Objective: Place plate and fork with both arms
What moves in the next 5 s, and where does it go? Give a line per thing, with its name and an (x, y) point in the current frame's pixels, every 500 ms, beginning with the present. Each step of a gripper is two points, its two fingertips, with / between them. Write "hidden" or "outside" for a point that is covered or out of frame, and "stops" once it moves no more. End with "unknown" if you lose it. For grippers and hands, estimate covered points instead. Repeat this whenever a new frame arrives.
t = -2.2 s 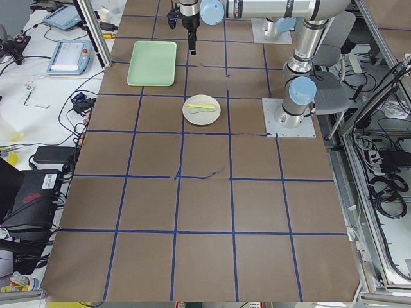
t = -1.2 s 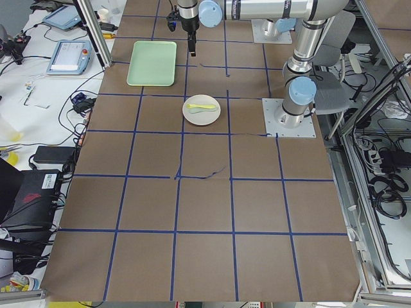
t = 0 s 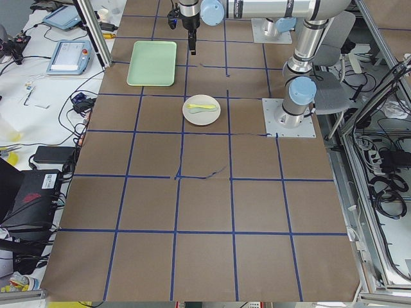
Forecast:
cream round plate: (202, 110) (202, 110) (202, 110) (202, 110) (202, 110) (202, 110) (198, 106) (190, 98) (178, 86) (159, 65) (153, 60)
yellow plastic fork: (201, 106) (201, 106) (201, 106) (201, 106) (201, 106) (201, 106) (197, 102) (189, 94) (183, 89) hidden hidden
pale green spoon: (202, 110) (202, 110) (202, 110) (202, 110) (202, 110) (202, 110) (198, 106) (190, 98) (184, 92) hidden hidden
robot's left gripper: (194, 55)/(194, 42) (191, 62)/(191, 49) (192, 99)/(191, 85) (202, 129)/(202, 114) (207, 132)/(206, 121) (206, 131)/(206, 121) (206, 126)/(206, 124) (197, 119)/(197, 118) (181, 99)/(181, 98) (161, 77)/(161, 76) (153, 72)/(153, 71)

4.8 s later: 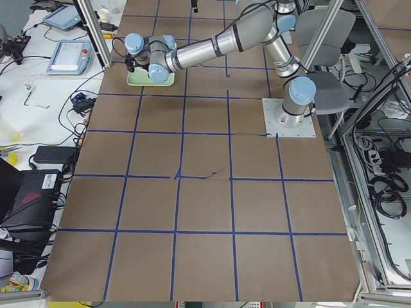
robot's left gripper: (154, 73)/(154, 72) (155, 73)/(155, 72) (157, 73)/(157, 72) (153, 74)/(153, 64) (158, 76)/(161, 63) (169, 79)/(172, 65) (173, 80)/(177, 66) stops
robot's right gripper: (196, 13)/(195, 3) (196, 13)/(195, 4) (195, 14)/(194, 4) (184, 15)/(184, 6) (165, 25)/(166, 19) (155, 44)/(156, 39) (155, 55)/(156, 50) (156, 59)/(158, 55) (157, 61)/(159, 57) (158, 61)/(159, 58) (157, 57)/(157, 56)

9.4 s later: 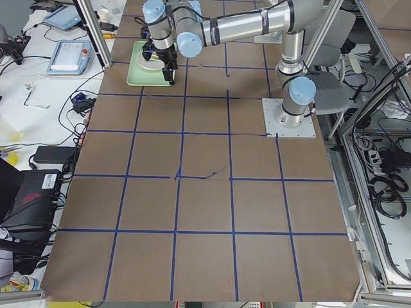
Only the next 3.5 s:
yellow plastic fork: hidden hidden (149, 39) (150, 40) (153, 43) (156, 45) stops
robot's left gripper: (173, 85)/(176, 71) (173, 84)/(176, 70) (173, 83)/(176, 69) (174, 81)/(177, 68) (176, 82)/(179, 68) (176, 81)/(179, 67) (177, 75)/(178, 61) (182, 64)/(181, 51)
robot's right gripper: (160, 60)/(161, 56) (160, 58)/(161, 57) (157, 49)/(157, 48) (156, 42)/(156, 41) (161, 48)/(161, 47) (161, 46)/(161, 42) (169, 26)/(169, 17) (185, 3)/outside

